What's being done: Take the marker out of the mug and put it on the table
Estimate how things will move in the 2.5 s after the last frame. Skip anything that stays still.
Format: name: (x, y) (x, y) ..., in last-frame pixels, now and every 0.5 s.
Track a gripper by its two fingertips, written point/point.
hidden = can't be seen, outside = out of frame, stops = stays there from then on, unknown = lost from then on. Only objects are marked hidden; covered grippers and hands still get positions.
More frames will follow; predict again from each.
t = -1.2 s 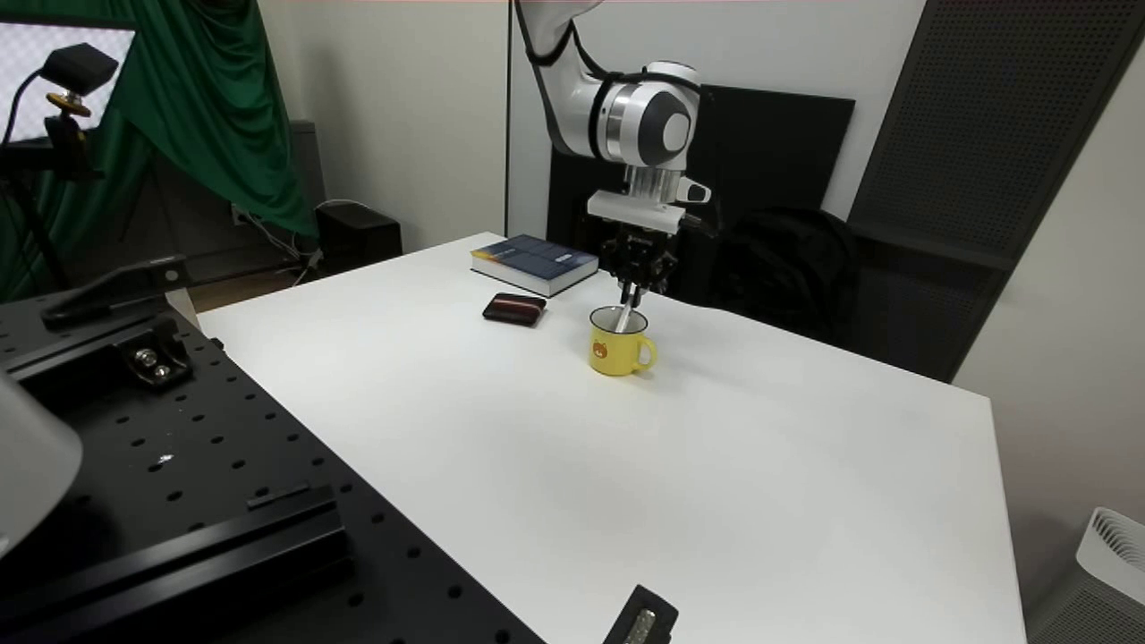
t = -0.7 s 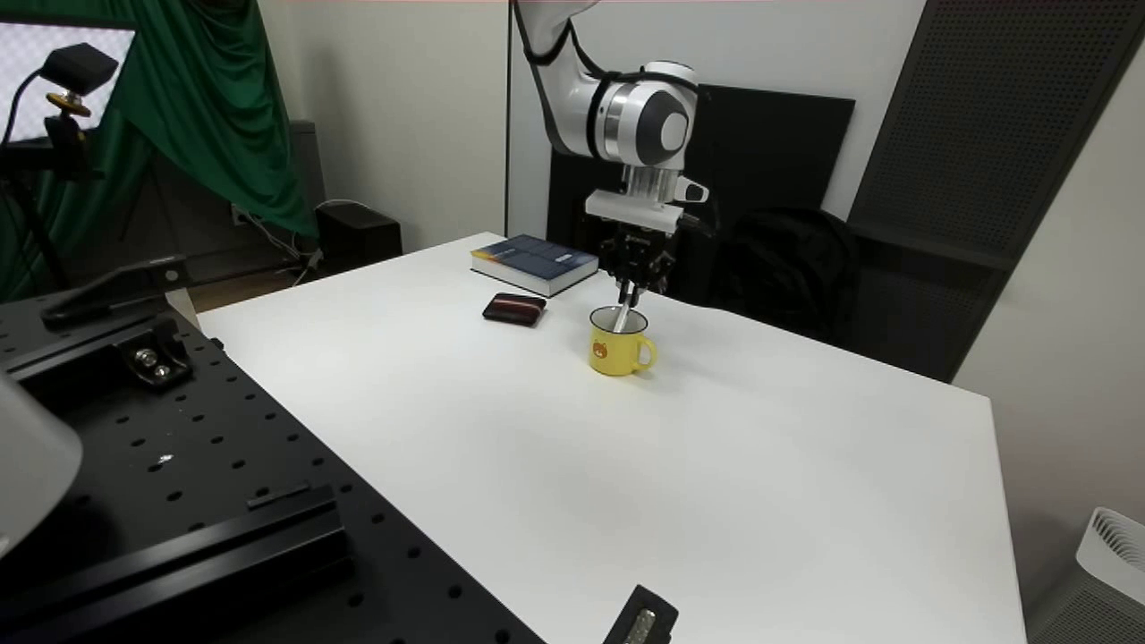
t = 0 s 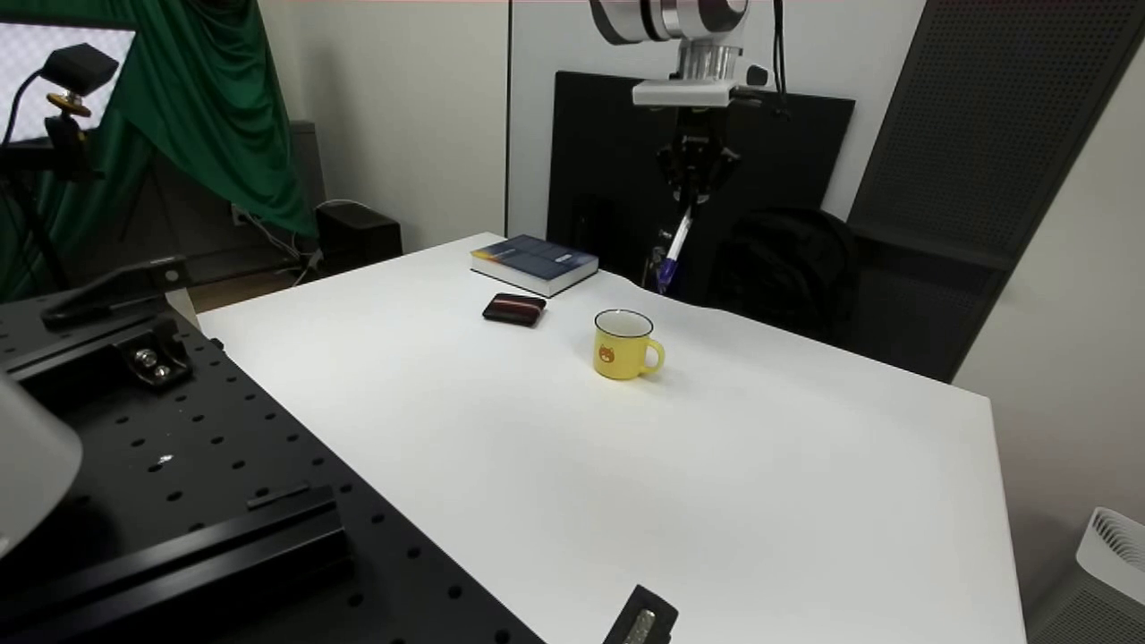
white marker with blue cap: (676, 249) (649, 232) (594, 271) (552, 307) (533, 331) (540, 358)
gripper: (694, 216)/(685, 215) (671, 203)/(662, 201) (617, 250)/(609, 246) (577, 286)/(569, 282) (562, 302)/(552, 296) (578, 302)/(546, 285)

